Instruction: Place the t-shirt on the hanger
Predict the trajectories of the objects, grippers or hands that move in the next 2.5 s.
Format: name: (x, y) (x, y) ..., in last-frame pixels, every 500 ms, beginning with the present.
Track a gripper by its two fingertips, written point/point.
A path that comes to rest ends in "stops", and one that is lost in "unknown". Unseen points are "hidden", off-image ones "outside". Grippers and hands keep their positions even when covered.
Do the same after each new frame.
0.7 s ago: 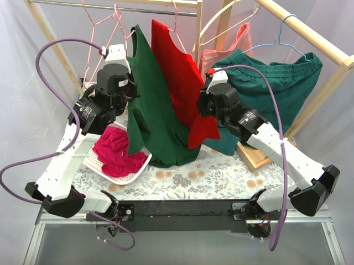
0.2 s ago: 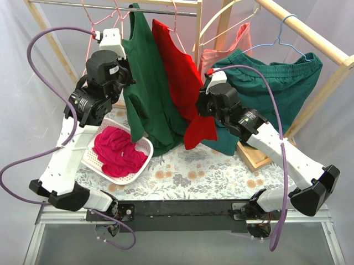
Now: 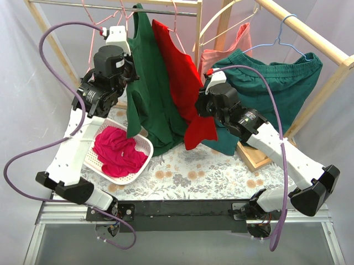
green t-shirt: (151, 92) (148, 95) (146, 97) (142, 96) stops
pink hanger of the green t-shirt: (129, 39) (127, 42) (125, 45) stops
red t-shirt on a pink hanger: (184, 87) (183, 87) (182, 88) (178, 89) stops
robot's left gripper: (130, 65)/(131, 65) (130, 70)/(133, 70) (110, 64)/(135, 58) (139, 78)/(161, 80) (159, 143)/(179, 147) (161, 169)/(182, 171)
robot's right gripper: (196, 103)/(199, 103) (196, 106)/(200, 105) (193, 108)/(199, 106) (187, 112)/(199, 107) (198, 133)/(209, 128) (203, 153)/(214, 150)

